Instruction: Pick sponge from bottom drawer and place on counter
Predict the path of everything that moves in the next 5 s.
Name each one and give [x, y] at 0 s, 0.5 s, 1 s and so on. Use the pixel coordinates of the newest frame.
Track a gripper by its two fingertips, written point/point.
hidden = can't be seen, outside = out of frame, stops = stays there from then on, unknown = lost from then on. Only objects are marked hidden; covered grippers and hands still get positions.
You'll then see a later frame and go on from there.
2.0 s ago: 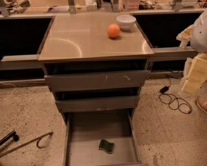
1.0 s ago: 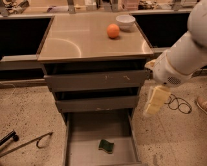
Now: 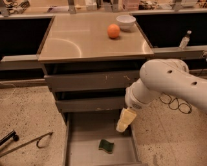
robot gripper with yellow fingers: [119, 130]/[126, 92] [116, 135]/[123, 100] [112, 140]/[120, 108] [109, 144]/[117, 116] [105, 148]/[114, 124] [106, 148]/[115, 123] [104, 148]/[114, 124] [101, 149]/[111, 129] [100, 150]/[110, 131] [100, 151]/[109, 133] [100, 154]/[108, 136]

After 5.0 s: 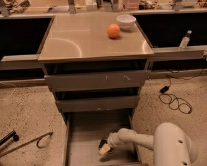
green and yellow sponge: [106, 146] [106, 146] [106, 146] [106, 146] [107, 145] [108, 142] [108, 132] [107, 127] [106, 124] [106, 115] [104, 105]
robot gripper with yellow fingers: [100, 154]/[108, 136] [100, 155]/[109, 138] [100, 154]/[108, 138] [101, 149]/[105, 142] [102, 146]/[105, 143] [101, 143]/[105, 140] [102, 133]/[105, 129] [101, 129]/[104, 124] [100, 125]/[103, 121] [99, 118]/[102, 112] [97, 108]/[100, 101]

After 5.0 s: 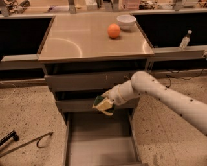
green and yellow sponge: [104, 105] [105, 106] [105, 104] [108, 90] [106, 77] [109, 62] [124, 40] [125, 34] [121, 34] [117, 37] [120, 37]
robot gripper with yellow fingers: [97, 108]/[100, 101] [97, 109]/[101, 102] [98, 107]/[101, 100] [101, 93]/[103, 86] [99, 80]/[100, 72] [103, 64]/[103, 56] [118, 42]/[118, 32] [118, 36]/[119, 26] [115, 35]/[116, 27] [111, 39]/[113, 31] [111, 40]/[115, 32]

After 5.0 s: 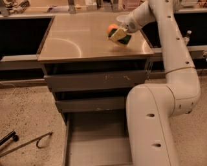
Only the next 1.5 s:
green and yellow sponge: [120, 37] [121, 41] [122, 45] [122, 45]
robot gripper with yellow fingers: [111, 40]/[115, 32] [112, 43]/[116, 36] [113, 46]/[117, 39] [113, 46]/[117, 39]

